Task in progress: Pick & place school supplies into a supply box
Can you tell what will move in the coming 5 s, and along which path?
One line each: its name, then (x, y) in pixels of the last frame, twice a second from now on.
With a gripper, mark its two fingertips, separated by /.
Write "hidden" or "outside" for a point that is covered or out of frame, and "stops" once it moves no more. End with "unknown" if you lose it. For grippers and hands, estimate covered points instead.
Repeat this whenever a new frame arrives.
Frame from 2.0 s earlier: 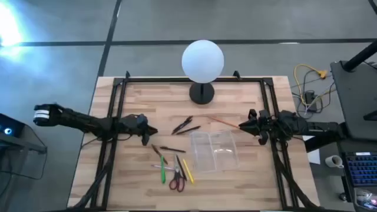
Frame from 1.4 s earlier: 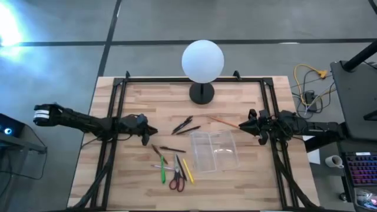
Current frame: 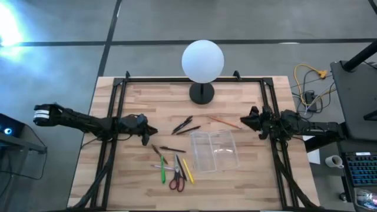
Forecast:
robot's left gripper: (157, 131)/(158, 132) (157, 131)/(158, 132) (155, 122)/(156, 123) (160, 116)/(160, 116) (168, 116)/(169, 116) (161, 146)/(165, 146) (180, 173)/(186, 175) (174, 188)/(180, 190) (177, 185)/(183, 186) (172, 185)/(176, 185) (171, 180)/(173, 180)
robot's right gripper: (241, 119)/(240, 118) (242, 114)/(241, 113) (243, 107)/(242, 107) (243, 106)/(243, 106) (241, 108)/(241, 108) (235, 115)/(236, 115) (233, 119)/(235, 119) (233, 123)/(234, 121) (236, 118)/(238, 115) stops

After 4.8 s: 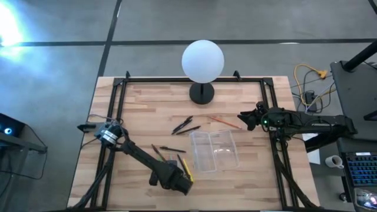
red-handled scissors: (175, 174) (175, 167) (177, 146) (184, 148) (191, 151) (199, 153) (198, 155) (197, 157) (197, 159) (194, 167) (193, 168)
clear plastic supply box: (214, 151) (214, 151) (214, 151) (213, 152) (212, 152) (210, 152) (208, 154) (205, 155) (205, 155) (203, 160) (202, 161)
yellow pen: (188, 171) (188, 171) (188, 171) (188, 171) (188, 171) (188, 171) (187, 173) (186, 174) (186, 174) (182, 178) (181, 179)
robot's left gripper: (169, 182)/(171, 182) (175, 174)/(177, 174) (180, 154)/(182, 154) (208, 134)/(211, 134) (205, 159)/(207, 159) (196, 166)/(198, 166) (192, 166)/(194, 167) (195, 162)/(196, 163) (193, 162)/(195, 163) (192, 158)/(193, 159) (189, 158)/(190, 159)

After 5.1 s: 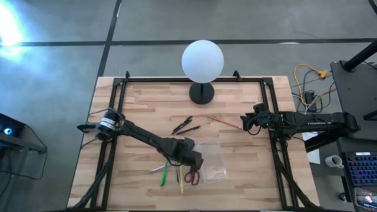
red-handled scissors: (193, 168) (202, 160) (203, 157) stops
clear plastic supply box: (202, 161) (211, 158) (212, 154) stops
robot's left gripper: (190, 158)/(191, 158) (202, 150)/(203, 151) (207, 141)/(208, 142) (192, 141)/(193, 141) (203, 120)/(204, 121) (210, 114)/(210, 114) (208, 116)/(208, 116) (213, 116)/(213, 116) (214, 116)/(214, 116) (211, 117)/(211, 117) (211, 117)/(211, 117)
robot's right gripper: (241, 117)/(245, 114) (243, 118)/(248, 116) (242, 118)/(247, 115) (235, 120)/(239, 116) (235, 121)/(240, 118) (242, 122)/(245, 121) (245, 126)/(245, 126) (245, 127)/(245, 127) (246, 129)/(246, 129) (245, 129)/(245, 129) (245, 124)/(245, 124)

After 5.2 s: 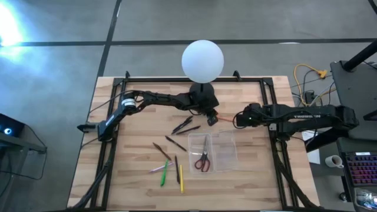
orange pencil: (223, 120) (219, 118) (218, 121) (219, 121) (219, 121) (219, 121) (218, 122) (217, 122) stops
robot's left gripper: (217, 113)/(217, 113) (211, 115)/(211, 115) (209, 118)/(209, 118) (203, 118)/(203, 118) (205, 117)/(205, 117) (204, 118)/(204, 118) (205, 119)/(205, 119) (206, 121)/(206, 121) stops

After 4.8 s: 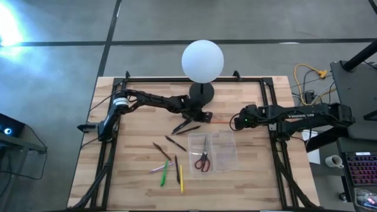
orange pencil: (216, 122) (213, 120) (214, 120) (215, 119) (215, 119) (215, 119) (215, 119) (216, 120) (219, 118) (224, 113) (230, 108)
robot's left gripper: (206, 121)/(206, 121) (205, 121)/(205, 121) (204, 122)/(204, 122) (204, 122)/(204, 122) (203, 122)/(203, 122) (203, 122)/(203, 122) (203, 122)/(203, 122) (203, 122)/(203, 122) (203, 122)/(203, 122) (204, 121)/(204, 121) (200, 109)/(200, 109)
robot's right gripper: (244, 123)/(244, 123) (244, 123)/(244, 123) (242, 121)/(242, 121) (238, 124)/(238, 123) (236, 120)/(238, 115) (229, 115)/(231, 109) (233, 119)/(232, 113) (232, 121)/(231, 116) (232, 120)/(232, 118) (231, 117)/(231, 117) (234, 117)/(234, 116)

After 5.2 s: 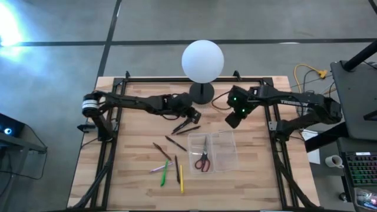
orange pencil: (233, 106) (221, 123) (209, 140) (200, 152) (197, 154) stops
robot's left gripper: (197, 112)/(197, 112) (182, 120)/(182, 120) (173, 122)/(173, 122) (173, 122)/(173, 122) (171, 124)/(171, 124) (169, 137)/(169, 137) (172, 142)/(172, 142) (175, 141)/(174, 144) (177, 141)/(174, 145) (173, 144)/(172, 145) (173, 142)/(173, 142)
robot's right gripper: (230, 122)/(230, 122) (214, 141)/(215, 141) (208, 160)/(209, 160) (202, 164)/(203, 164) (200, 166)/(201, 166) (197, 165)/(202, 163) (207, 163)/(212, 157) (210, 166)/(215, 161) (210, 166)/(216, 161) (211, 167)/(216, 162) (210, 163)/(216, 159)

